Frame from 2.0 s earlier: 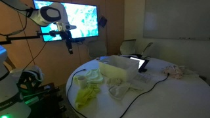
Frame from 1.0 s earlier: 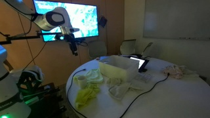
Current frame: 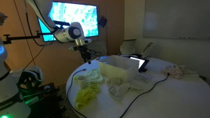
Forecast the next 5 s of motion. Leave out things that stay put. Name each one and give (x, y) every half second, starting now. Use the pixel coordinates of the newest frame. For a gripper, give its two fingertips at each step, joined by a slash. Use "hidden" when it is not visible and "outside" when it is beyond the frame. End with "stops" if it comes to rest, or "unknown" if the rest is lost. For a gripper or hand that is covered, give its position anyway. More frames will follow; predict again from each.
gripper: (90, 64)/(86, 62) (96, 68)/(92, 66) (101, 72)/(97, 71) (103, 77)/(99, 75) (104, 81)/(99, 80) (104, 83)/(100, 81) (104, 83)/(100, 81) (104, 83)/(102, 81) (102, 82)/(102, 82) (99, 82)/(98, 82) (96, 80)/(96, 80)

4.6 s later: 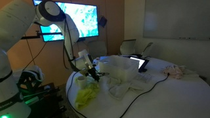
light green cloth: (89, 76) (89, 76) (88, 75) (85, 73) (82, 70) (83, 68) (86, 65) (89, 63) (94, 60) (98, 56) (100, 52)
green marker: hidden hidden hidden hidden hidden hidden hidden hidden (93, 71) (97, 71) (100, 72)
gripper: (98, 82)/(98, 82) (96, 79)/(96, 79) (89, 73)/(89, 73) (81, 67)/(80, 67) (79, 60)/(79, 60) (82, 56)/(82, 56) (86, 53)/(85, 53) (91, 49)/(90, 48) (95, 43)/(94, 43) (99, 38)/(99, 38) (102, 32)/(102, 32)

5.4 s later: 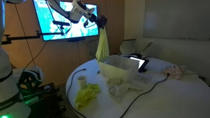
light green cloth: (103, 48) (108, 46) (120, 51) (118, 64) (117, 70) (117, 71) stops
gripper: (104, 28)/(104, 28) (112, 24)/(113, 23) (116, 28)/(116, 28) (116, 40)/(116, 39) (116, 44)/(117, 41) (107, 46)/(108, 44) (97, 56)/(97, 55) (90, 64)/(89, 63) (84, 72)/(82, 71) (79, 75)/(77, 74) (80, 72)/(77, 71)

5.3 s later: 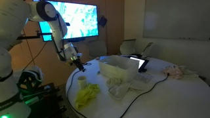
gripper: (84, 72)/(80, 70) (89, 72)/(86, 70) (93, 73)/(89, 71) (95, 74)/(91, 72) (98, 74)/(94, 72) (99, 74)/(96, 72) (100, 75)/(96, 73) (100, 74)/(97, 73) stops

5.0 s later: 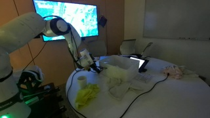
green marker: (100, 71) (94, 71) (91, 68) (89, 65) (89, 63) (88, 63) (85, 65) (83, 67) (81, 69) (79, 71) (80, 72)
gripper: (99, 73)/(98, 73) (93, 74)/(93, 74) (90, 71)/(90, 71) (89, 68)/(88, 68) (88, 65)/(87, 65) (87, 64)/(87, 65) (84, 65)/(83, 66) (81, 66)/(80, 66) (80, 68)/(79, 68) (79, 70)/(79, 70) (80, 71)/(79, 71)

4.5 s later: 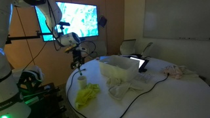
green marker: (79, 71) (80, 72) (80, 73) (81, 78) (82, 82) stops
gripper: (79, 70)/(79, 70) (80, 71)/(79, 71) (80, 72)/(79, 72) (81, 72)/(79, 72) (85, 69)/(77, 72) (88, 64)/(80, 67) (92, 69)/(85, 71) (94, 78)/(90, 77) (100, 82)/(99, 78) (108, 84)/(109, 80) (110, 94)/(113, 89)

